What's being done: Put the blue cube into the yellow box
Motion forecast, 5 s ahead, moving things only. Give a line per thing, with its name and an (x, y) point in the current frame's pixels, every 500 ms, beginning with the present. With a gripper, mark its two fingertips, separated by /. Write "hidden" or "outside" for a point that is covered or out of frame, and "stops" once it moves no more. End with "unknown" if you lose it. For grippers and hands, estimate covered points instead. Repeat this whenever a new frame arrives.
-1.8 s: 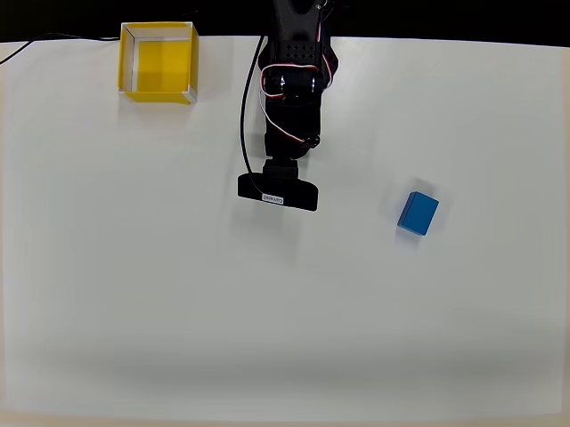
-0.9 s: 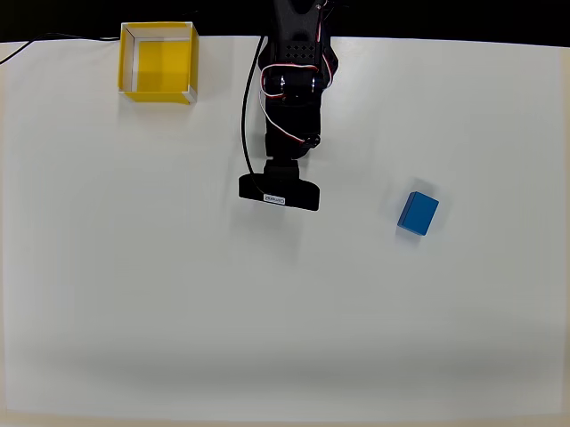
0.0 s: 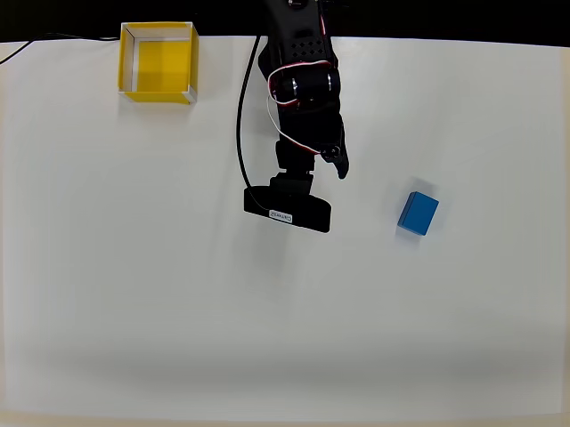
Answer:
blue cube: (418, 213) (418, 213) (418, 213) (418, 213) (418, 213) (418, 213) (416, 213) (404, 226) (318, 275) (199, 287) (97, 215)
gripper: (309, 178)/(336, 180) (336, 205)/(381, 223) (373, 217)/(418, 240) (389, 215)/(433, 235) (405, 212)/(447, 228) (409, 203)/(443, 215) (407, 205)/(428, 212) (394, 211)/(415, 216) (325, 281)/(348, 290) (196, 288)/(216, 305) (71, 202)/(80, 227)

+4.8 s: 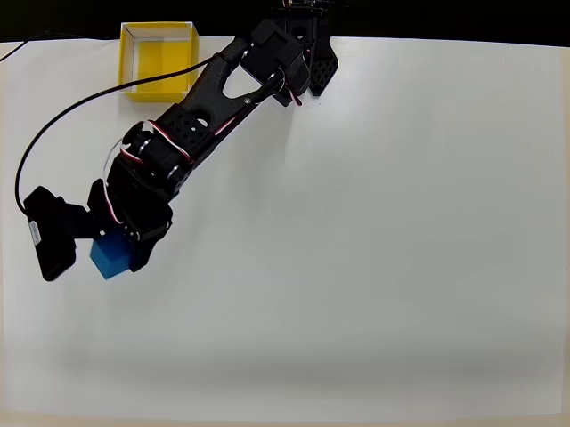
blue cube: (112, 254) (73, 157) (35, 61) (86, 51) (119, 52) (133, 58) (141, 67) (149, 75) (152, 78) stops
gripper: (118, 247)/(132, 268) (30, 136)/(31, 161) (43, 57)/(40, 83) (98, 47)/(94, 72) (134, 49)/(128, 72) (162, 56)/(159, 78) (171, 54)/(169, 76) (171, 47)/(170, 73) (170, 48)/(170, 57) (155, 125)/(155, 125) (246, 194)/(246, 194)

